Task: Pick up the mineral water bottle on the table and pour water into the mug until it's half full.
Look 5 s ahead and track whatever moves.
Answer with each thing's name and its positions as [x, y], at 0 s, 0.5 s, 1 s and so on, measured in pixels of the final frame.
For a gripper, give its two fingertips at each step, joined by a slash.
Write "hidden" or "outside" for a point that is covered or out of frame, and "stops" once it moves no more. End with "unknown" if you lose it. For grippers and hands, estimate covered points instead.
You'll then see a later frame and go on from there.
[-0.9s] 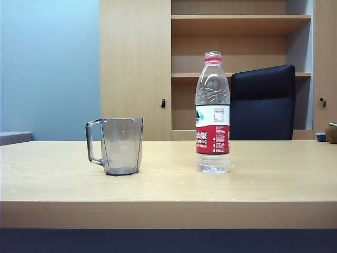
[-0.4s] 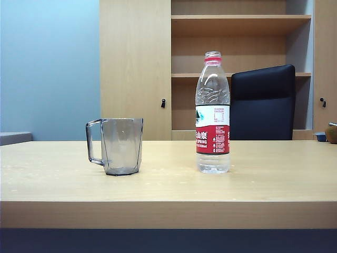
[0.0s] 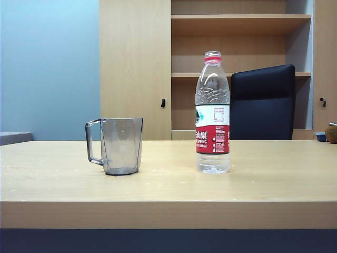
clear water bottle with red label: [213, 113] [213, 113] [213, 113] [213, 113] [213, 113] [217, 113] [195, 99] [195, 95] [196, 90] [195, 89] [193, 88]
robot's left gripper: outside [8, 15]/[8, 15] [10, 31]/[10, 31] [9, 31]/[9, 31] [8, 36]/[8, 36] [8, 36]/[8, 36] [7, 33]/[7, 33] [0, 37]/[0, 37] stops
robot's right gripper: outside outside [251, 66]/[275, 72] [218, 115]/[251, 120] [192, 124]/[220, 128] [202, 130]/[220, 125] [194, 115]/[201, 97] [204, 113]/[201, 93] [205, 106]/[201, 85] [205, 104]/[200, 83] [204, 103]/[198, 83]

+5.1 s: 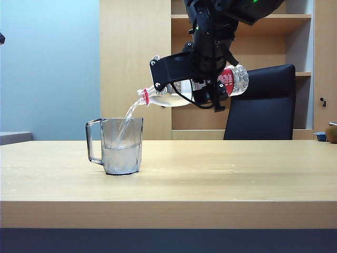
clear water bottle with red label: [193, 88] [190, 96] [190, 103] [192, 113] stops
robot's left gripper: [0, 37]/[0, 37] [0, 37]/[0, 37] [0, 37]/[0, 37] outside outside outside outside outside stops
robot's right gripper: [204, 103]/[198, 83] [185, 118]/[197, 102] [178, 120]/[199, 120] [171, 132]/[205, 133] [190, 121]/[230, 121] [212, 20]/[213, 20] outside outside [290, 54]/[291, 55] outside outside

